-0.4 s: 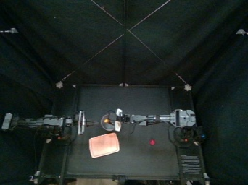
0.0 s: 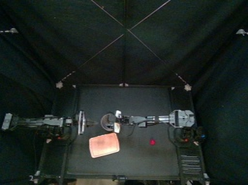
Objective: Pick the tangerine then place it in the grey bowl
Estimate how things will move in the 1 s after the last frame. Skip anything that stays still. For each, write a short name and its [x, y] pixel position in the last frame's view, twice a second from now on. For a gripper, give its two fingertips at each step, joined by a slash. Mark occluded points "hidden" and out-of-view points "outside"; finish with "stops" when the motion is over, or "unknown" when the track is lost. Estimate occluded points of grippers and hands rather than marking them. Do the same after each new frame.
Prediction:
right gripper: [104, 125]/[105, 117] [110, 125]/[111, 117] [126, 125]/[127, 117]

